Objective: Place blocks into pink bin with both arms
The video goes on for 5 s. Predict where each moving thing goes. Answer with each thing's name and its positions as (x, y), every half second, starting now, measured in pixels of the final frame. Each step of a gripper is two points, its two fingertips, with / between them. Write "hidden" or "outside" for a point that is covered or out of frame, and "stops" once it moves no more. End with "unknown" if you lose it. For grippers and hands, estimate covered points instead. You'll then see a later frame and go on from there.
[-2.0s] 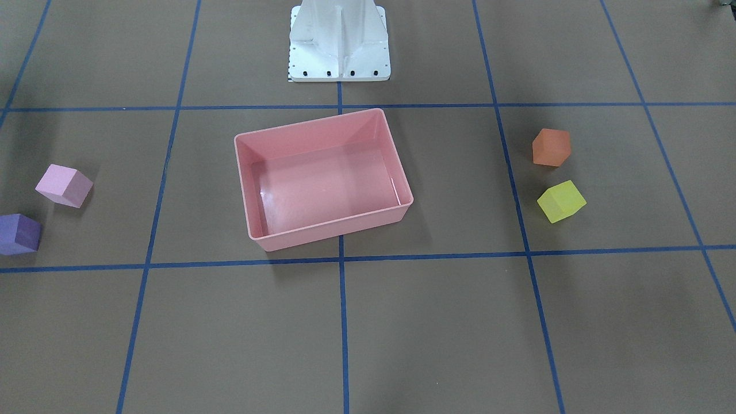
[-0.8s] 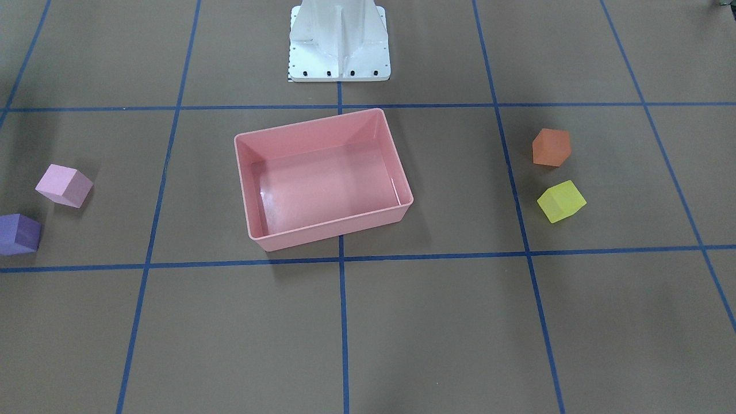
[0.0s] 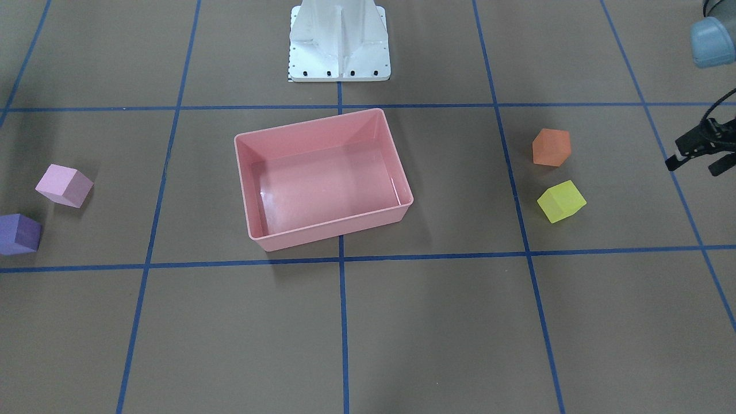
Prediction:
orange block: (551, 147) (551, 147) (551, 147) (551, 147) (551, 147) (552, 147) (553, 147) (555, 143) (560, 135) (537, 129) (489, 127)
robot's left gripper: (709, 174)/(668, 168) (611, 145)/(573, 141) (574, 140)/(535, 137) (571, 139)/(533, 136) (578, 141)/(539, 138) (579, 150)/(542, 147) (573, 150)/(537, 148) (563, 142)/(539, 140) (581, 128)/(557, 125) (553, 134)/(527, 132) (501, 128)/(472, 129)
robot's right gripper: outside outside outside outside outside outside outside outside outside (19, 188)/outside (52, 181)/(9, 178)

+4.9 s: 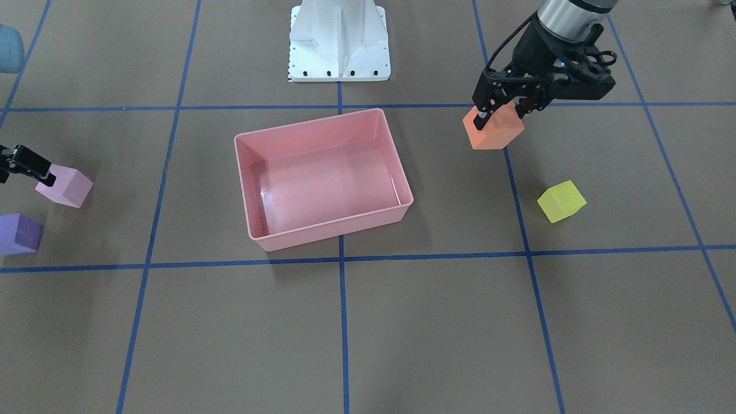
orange block: (493, 127) (450, 130) (421, 133) (395, 138) (377, 155) (360, 174) (348, 186) stops
light pink block: (64, 185) (64, 185) (64, 185) (64, 185) (64, 185) (64, 185) (65, 186) (55, 185) (69, 189) (130, 192) (216, 190)
robot's left gripper: (506, 128)/(477, 128) (462, 131)/(432, 132) (450, 138)/(420, 140) (414, 140)/(384, 142) (354, 144)/(324, 146) (344, 146)/(304, 148) (348, 131)/(304, 131) (401, 122)/(356, 123) (513, 148)/(468, 152) (569, 157)/(524, 162) (580, 169)/(537, 174)
robot's right gripper: (51, 182)/(7, 179) (70, 179)/(27, 175) (73, 181)/(31, 177) (77, 182)/(36, 177) (78, 183)/(37, 178) (80, 184)/(38, 179) (78, 185)/(50, 182) (66, 183)/(41, 182) (71, 182)/(47, 183) (146, 191)/(119, 194) (232, 187)/(204, 190)

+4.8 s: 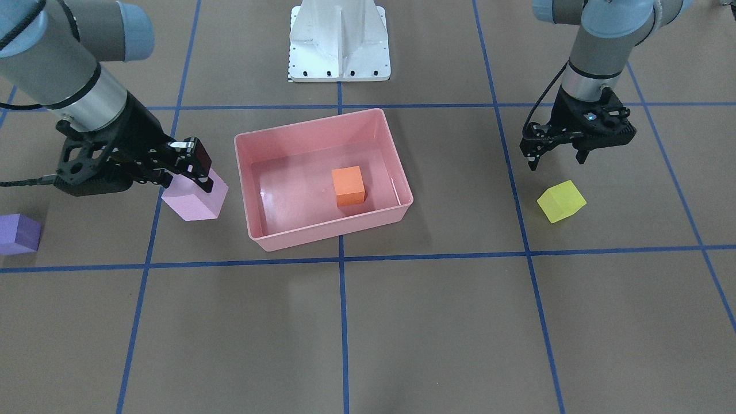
light pink block: (194, 193) (250, 185) (275, 182) (296, 180) (297, 199) (295, 217) stops
yellow block: (561, 201) (561, 201) (561, 201) (561, 201) (561, 201) (561, 199) (563, 187) (564, 175) (562, 164) (511, 163) (450, 161)
robot's left gripper: (577, 163)/(533, 169) (583, 179)/(542, 184) (588, 183)/(548, 191) (589, 191)/(552, 200) (588, 197)/(552, 207) (585, 200)/(550, 210) (573, 200)/(548, 206) (582, 175)/(560, 180) (575, 165)/(553, 169) (527, 164)/(505, 169) (445, 158)/(422, 162)
robot's right gripper: (210, 190)/(182, 192) (263, 182)/(236, 186) (305, 173)/(278, 176) (312, 176)/(285, 179) (314, 175)/(286, 178) (323, 170)/(278, 176) (323, 170)/(278, 176) (288, 184)/(242, 187) (183, 216)/(133, 219) (68, 229)/(13, 235) outside

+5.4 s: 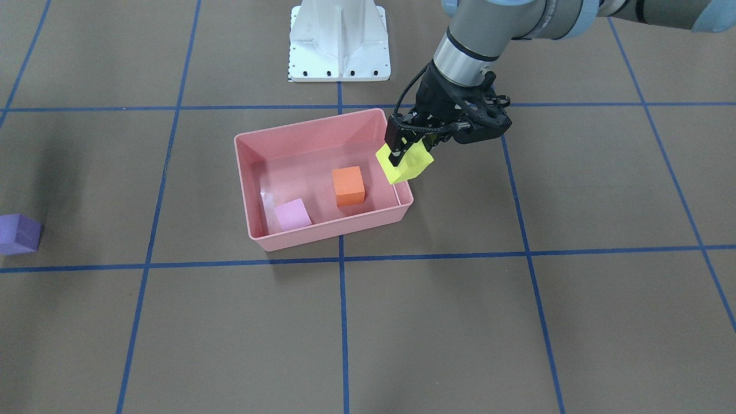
yellow block: (405, 160) (396, 159) (359, 162) (325, 169) (299, 179) (291, 183) stops
purple block: (16, 233) (16, 233) (16, 233) (16, 234) (15, 235) (6, 235) (35, 223) (90, 203) (175, 180) (277, 154) (294, 156)
robot's left gripper: (417, 159)/(394, 164) (408, 158)/(384, 163) (383, 162)/(359, 167) (334, 164)/(309, 169) (335, 156)/(293, 163) (334, 153)/(291, 159) (387, 153)/(341, 157) (501, 166)/(453, 168) (617, 182)/(565, 181) (652, 189)/(598, 189) (653, 191)/(599, 191)
robot's right gripper: outside (11, 230)/outside (27, 221)/outside (29, 220)/outside (27, 221)/outside (17, 223)/outside outside (68, 191)/(41, 197) (215, 164)/(187, 167) (293, 145)/(266, 148) (323, 134)/(297, 138)

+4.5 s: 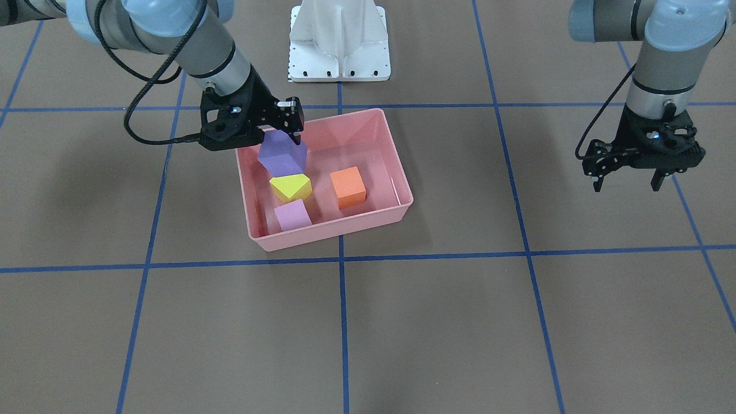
purple block: (282, 153) (295, 157) (308, 160) (315, 162) stops
robot's left gripper: (652, 189)/(598, 189) (653, 191)/(599, 191) (659, 188)/(606, 189) (662, 187)/(609, 189) (664, 182)/(613, 184) (735, 168)/(681, 164) outside outside outside outside outside
robot's right gripper: (295, 144)/(269, 148) (324, 133)/(298, 138) (342, 120)/(305, 131) (303, 142)/(264, 156) (177, 184)/(135, 194) (25, 201)/outside outside outside outside stops

